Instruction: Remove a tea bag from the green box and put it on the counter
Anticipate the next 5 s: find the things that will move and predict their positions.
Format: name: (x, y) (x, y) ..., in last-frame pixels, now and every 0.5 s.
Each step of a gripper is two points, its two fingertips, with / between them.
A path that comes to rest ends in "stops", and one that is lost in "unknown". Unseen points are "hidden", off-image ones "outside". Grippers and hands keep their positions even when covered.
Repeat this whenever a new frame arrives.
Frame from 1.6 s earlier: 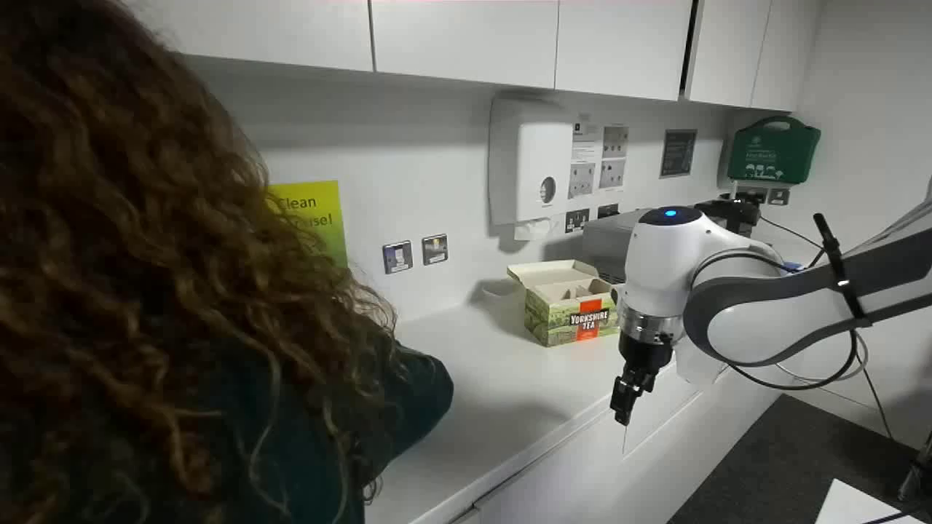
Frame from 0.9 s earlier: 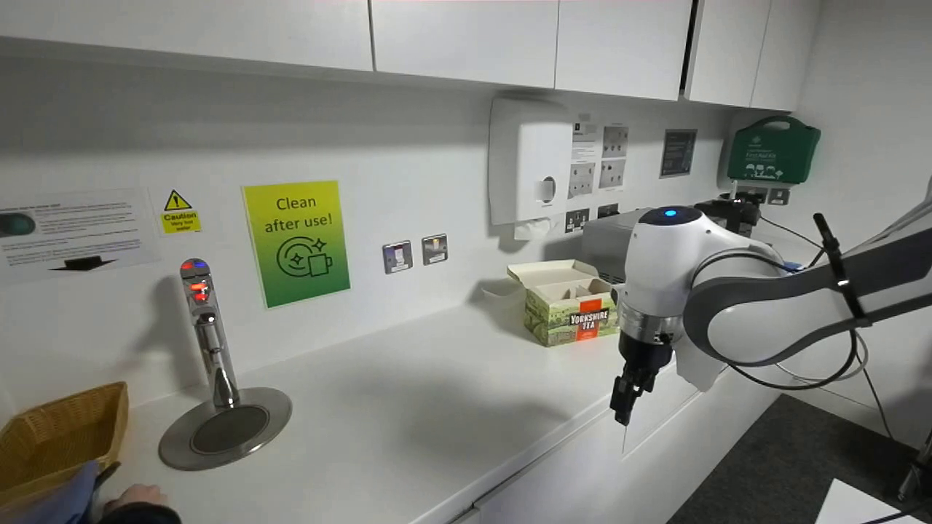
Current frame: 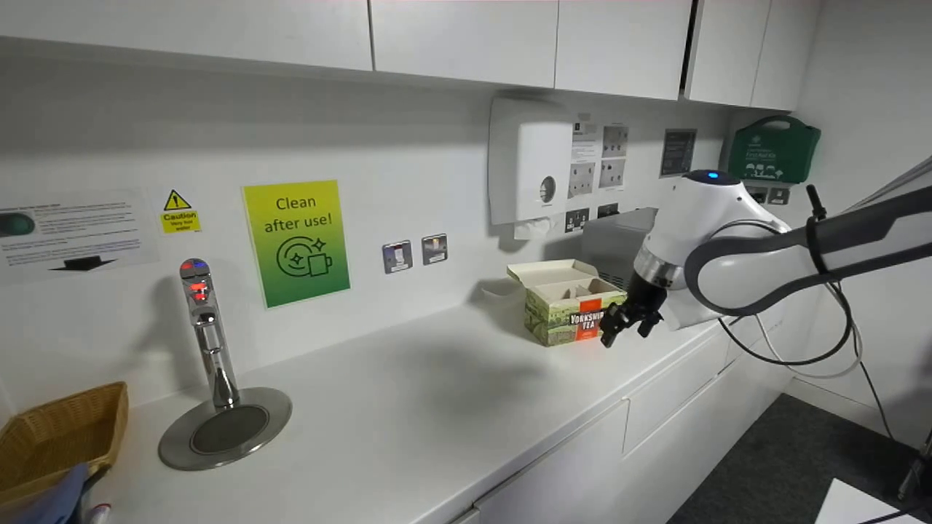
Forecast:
gripper: (638, 334)/(605, 344) (646, 312)/(611, 317) (646, 314)/(611, 319) (640, 296)/(605, 297) (635, 284)/(599, 284) (638, 278)/(603, 276) (641, 280)/(605, 278) (641, 280)/(605, 278) (641, 280)/(605, 279) (642, 286)/(606, 285) (641, 277)/(606, 277)

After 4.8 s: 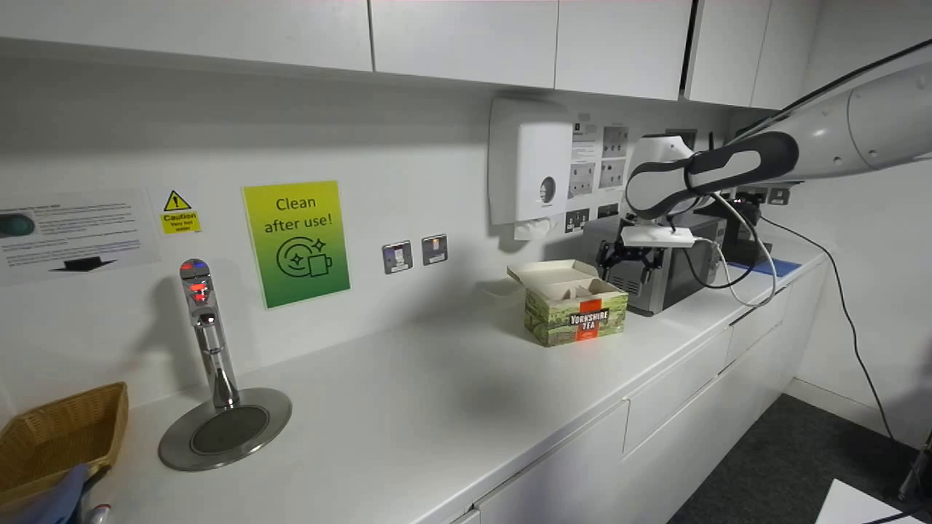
gripper: (641, 282)/(606, 281) (641, 270)/(607, 272) (633, 269)/(601, 275) (634, 270)/(601, 275) (634, 270)/(601, 275) (634, 270)/(601, 275) (634, 270)/(601, 276) (642, 272)/(610, 277) (637, 271)/(608, 279) (626, 269)/(599, 277) (613, 272)/(587, 279)

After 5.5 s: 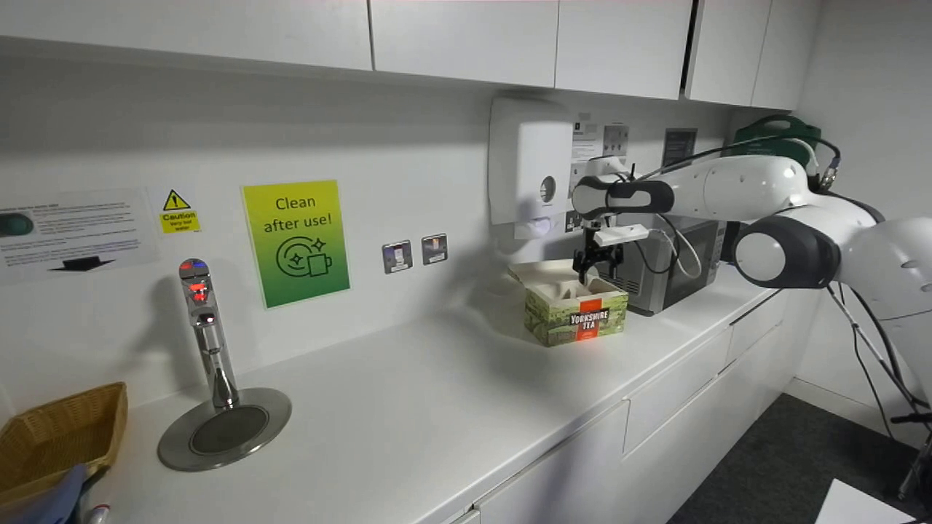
white tea bag: (587, 295) (587, 295) (587, 295) (587, 294) (587, 289) (586, 280) (577, 270) (552, 274) (537, 301) (533, 321) (531, 337)
gripper: (611, 278)/(585, 285) (605, 280)/(579, 286) (599, 289)/(578, 293) (591, 289)/(585, 291) (588, 285)/(588, 285) (585, 269)/(584, 269) (580, 259)/(579, 259) (552, 260)/(552, 260) (535, 290)/(534, 290) (538, 318)/(537, 318) (529, 337)/(527, 338)

